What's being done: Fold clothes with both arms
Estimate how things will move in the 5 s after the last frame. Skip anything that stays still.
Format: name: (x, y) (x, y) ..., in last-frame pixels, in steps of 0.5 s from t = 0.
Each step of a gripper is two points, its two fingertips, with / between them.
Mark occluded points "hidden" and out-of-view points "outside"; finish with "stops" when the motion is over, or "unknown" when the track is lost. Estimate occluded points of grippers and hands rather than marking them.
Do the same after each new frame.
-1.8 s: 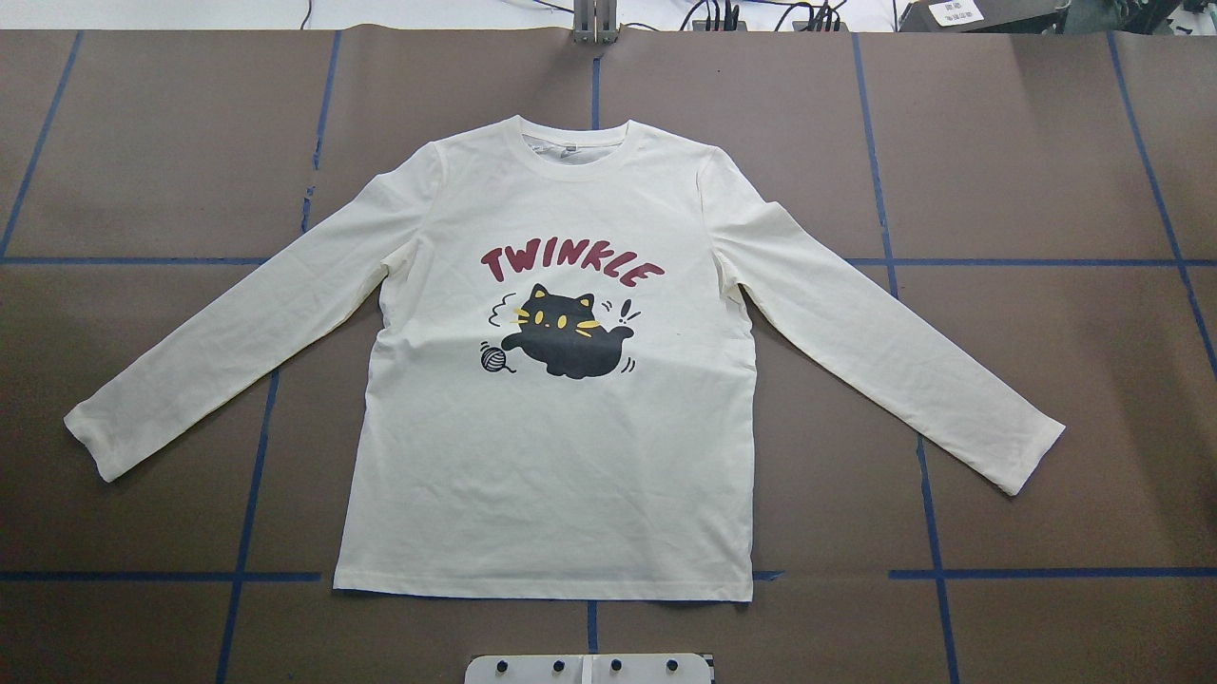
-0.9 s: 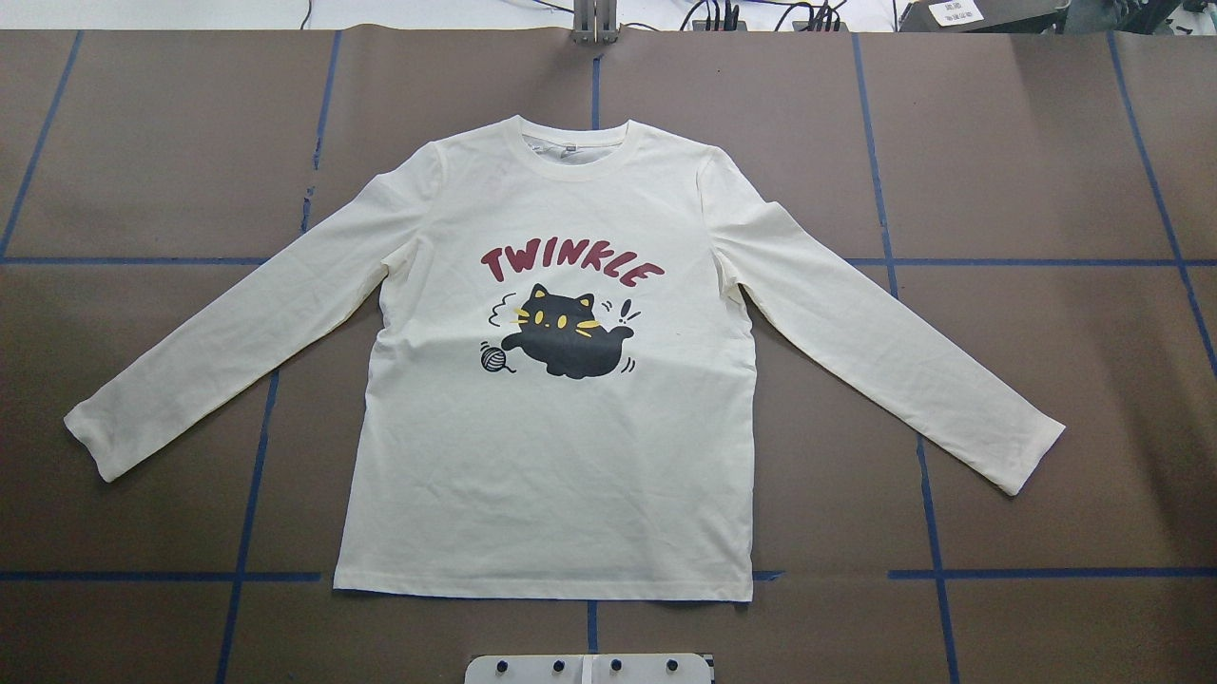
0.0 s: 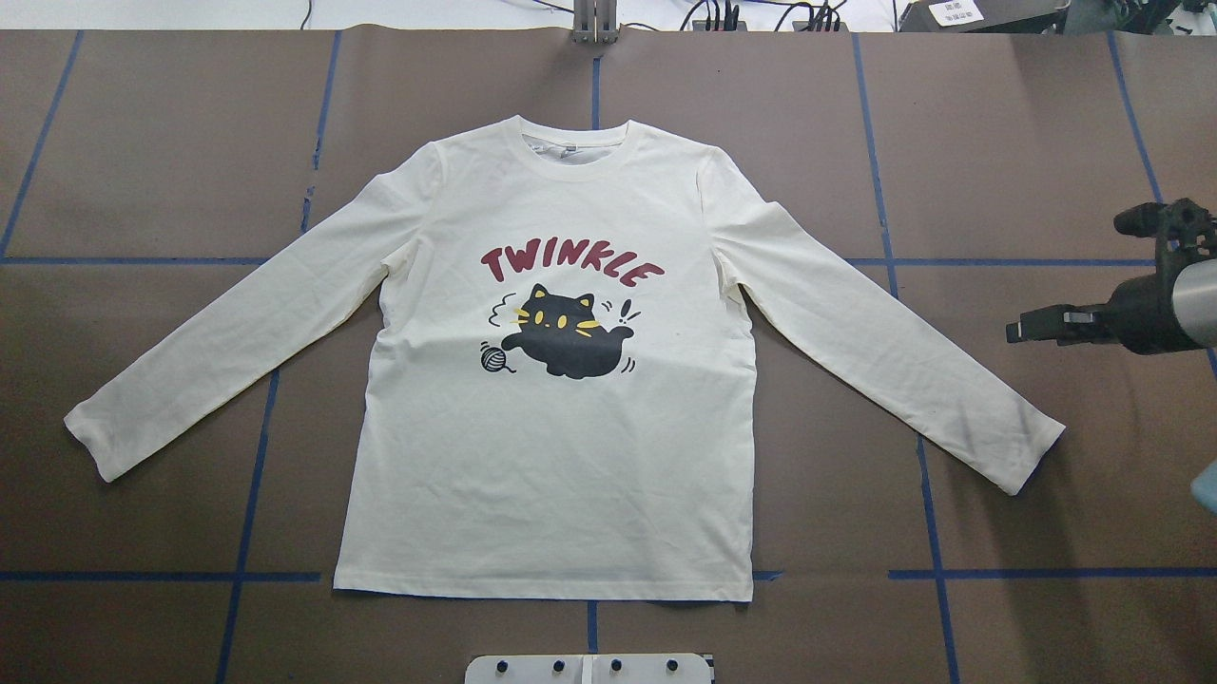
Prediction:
white long-sleeve cat-print shirt: (561, 361) (561, 361) (561, 361) (560, 361) (559, 361) (557, 360) (540, 355) (528, 354) (516, 359) stops
robot's right gripper: (1009, 339)/(1058, 341) (1034, 406)/(1076, 407) (1037, 431)/(1072, 430) (1043, 436)/(1065, 436) (1043, 427)/(1043, 427) (1004, 371)/(1005, 371) (860, 244)/(861, 244) (666, 123)/(667, 123) (485, 150)/(485, 150) (418, 194)/(419, 194) (378, 183)/(434, 186)

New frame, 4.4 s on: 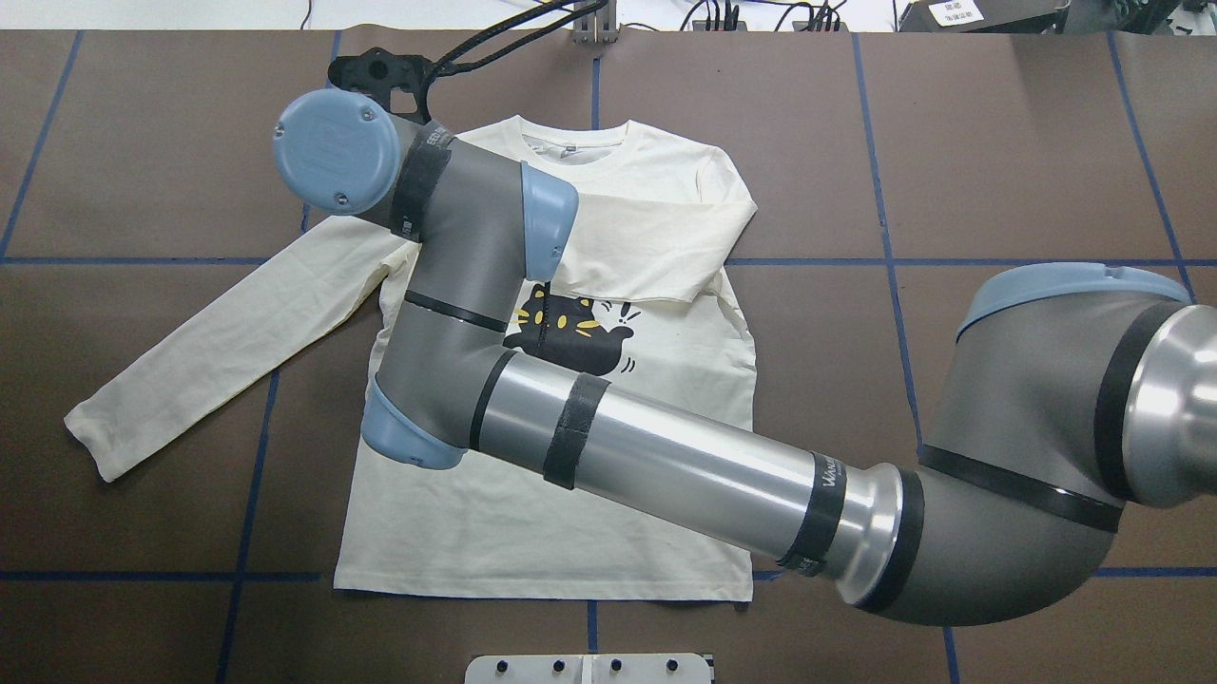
robot's left gripper: outside outside outside outside/(23, 195) (43, 271)/(96, 315) (72, 382)/(117, 431) (83, 420)/(124, 471) (95, 429)/(128, 473) (104, 439)/(134, 479) (120, 447)/(123, 451) (133, 389)/(134, 390)
robot's right gripper: (426, 190)/(426, 190) (384, 191)/(425, 193) (429, 124)/(511, 126) (669, 81)/(748, 67) (939, 131)/(1007, 101) (1091, 215)/(1158, 182) (1120, 231)/(1188, 199) (1133, 236)/(1202, 205) (1141, 241)/(1211, 210) stops

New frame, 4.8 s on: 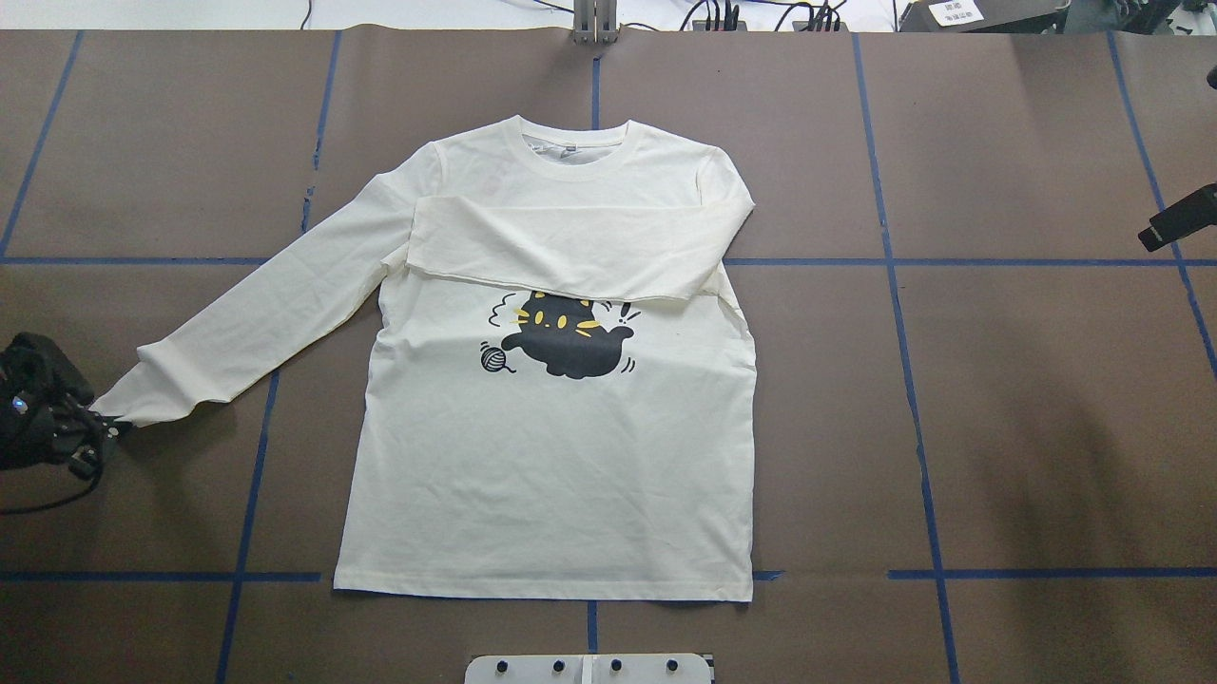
white long-sleeve cat-print shirt: (515, 361) (527, 359) (538, 357) (552, 359) stops
robot's left gripper: (125, 425)/(126, 427) (166, 284)/(167, 286) (275, 134)/(277, 135) (507, 96)/(509, 97) (632, 220)/(634, 221) (670, 258)/(673, 259) (681, 251)/(735, 262) (587, 190)/(658, 211) (378, 87)/(443, 129) (255, 36)/(318, 88) (240, 38)/(303, 89)
robot's right gripper: (1147, 243)/outside (1152, 239)/outside (1157, 236)/outside (1165, 232)/outside (1174, 232)/outside (1177, 230)/outside (1163, 217)/outside (1017, 192)/(1083, 155) (818, 210)/(885, 176) (654, 243)/(724, 215) (604, 270)/(665, 243)

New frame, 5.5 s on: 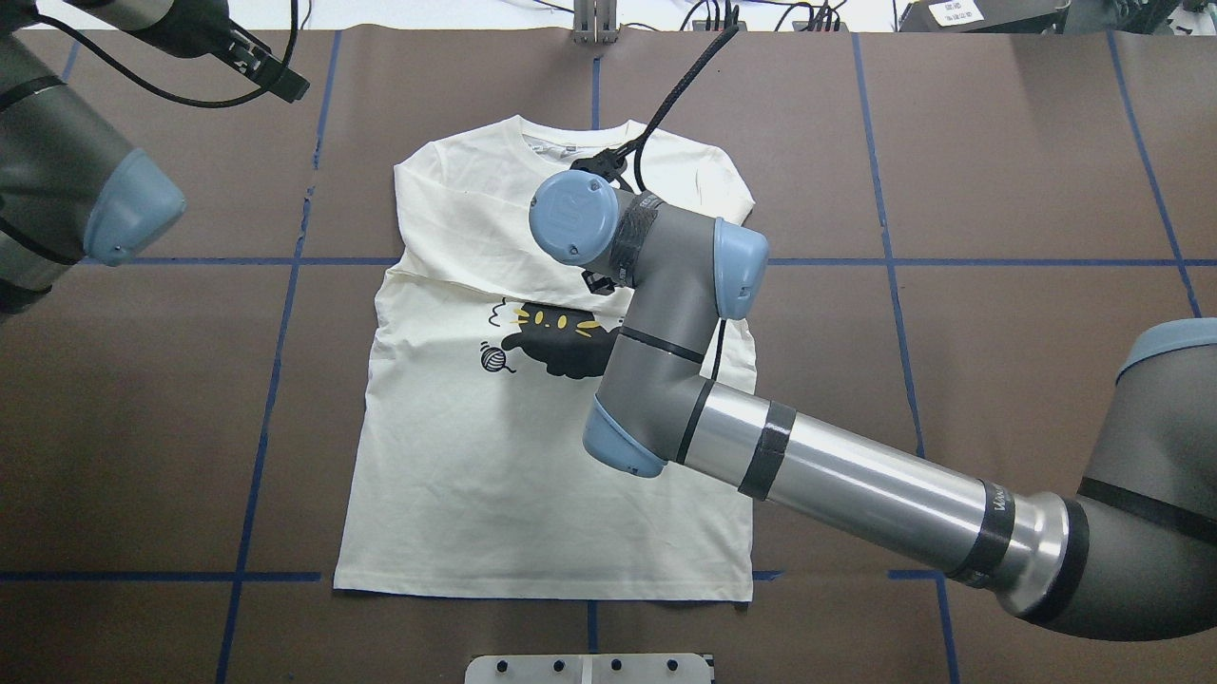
robot's left gripper: (239, 39)/(303, 90) (239, 40)/(303, 91) (239, 41)/(303, 91) (240, 44)/(306, 91) (242, 60)/(308, 105) (255, 170)/(323, 195) (282, 318)/(353, 327) (308, 478)/(377, 474) (337, 565)/(371, 559) (329, 576)/(362, 570) (326, 581)/(358, 577)
robot's right gripper: (633, 279)/(679, 252) (635, 289)/(680, 261) (658, 282)/(701, 253) (725, 247)/(767, 213) (713, 234)/(774, 198) (671, 279)/(752, 272) (664, 426)/(745, 440) (680, 536)/(758, 555) (685, 546)/(764, 565) stops

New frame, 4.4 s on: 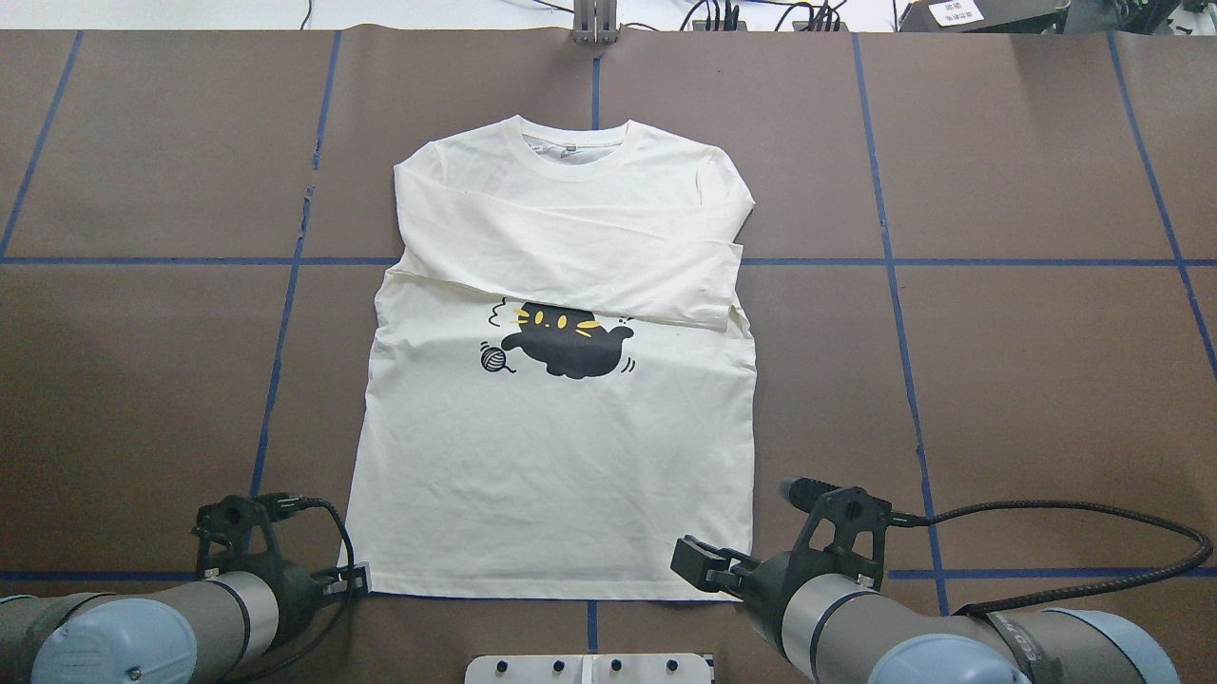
robot's left gripper: (330, 575)/(364, 570) (326, 580)/(358, 576) (329, 587)/(360, 583) (334, 591)/(359, 588) (350, 587)/(351, 587) (358, 585)/(359, 585) stops
robot's right gripper: (688, 546)/(766, 566) (693, 546)/(771, 566) (694, 546)/(772, 565) (694, 546)/(772, 565) (696, 547)/(773, 566) (728, 571)/(784, 592) (735, 585)/(780, 603) (720, 586)/(757, 600) (720, 579)/(755, 593) (728, 576)/(751, 585) (745, 563)/(746, 564)

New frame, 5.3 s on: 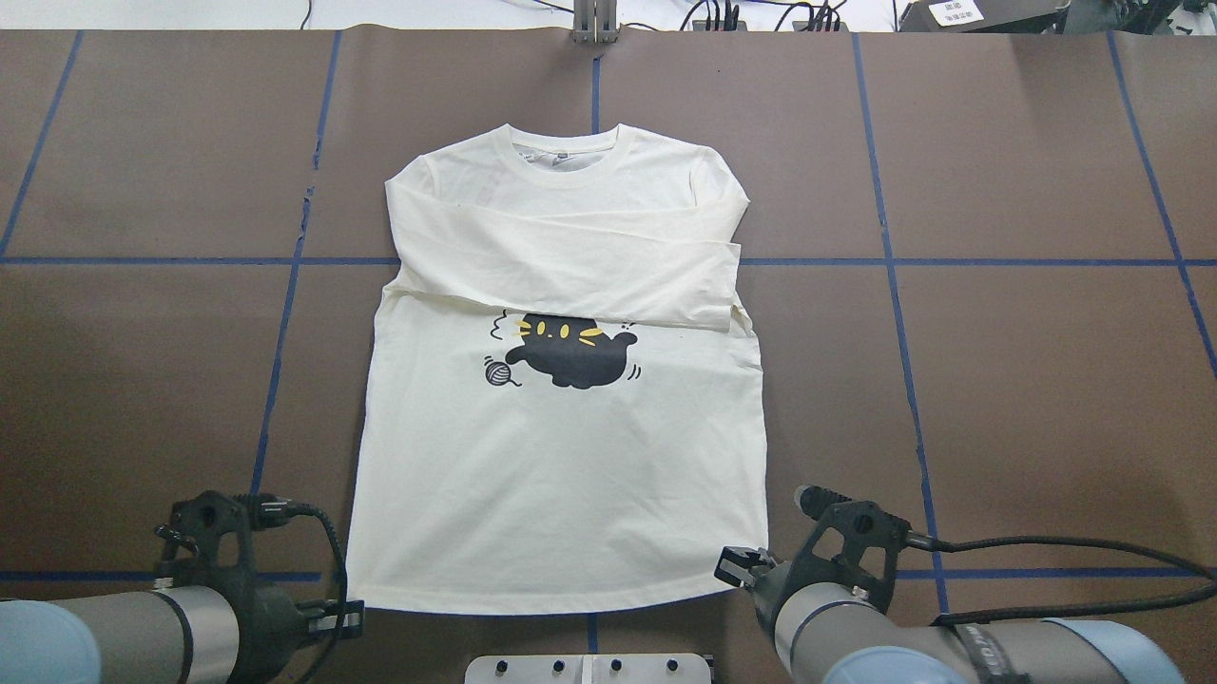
white long-sleeve cat-print shirt: (561, 376) (564, 419) (567, 460) (571, 368) (571, 355) stops
robot's left gripper: (352, 607)/(353, 607) (294, 648)/(295, 648) (318, 530)/(319, 530) (345, 336)/(346, 336) (365, 257)/(365, 257) (382, 251)/(382, 251) (389, 252)/(390, 252) (376, 252)/(398, 256) (332, 281)/(399, 298) (347, 383)/(407, 395) (369, 430)/(420, 440)
robot's right gripper: (763, 562)/(763, 562) (843, 607)/(843, 607) (803, 510)/(804, 511) (775, 347)/(776, 348) (758, 280)/(759, 281) (755, 271)/(755, 271) (737, 264)/(738, 265) (730, 250)/(754, 255) (727, 230)/(794, 235) stops

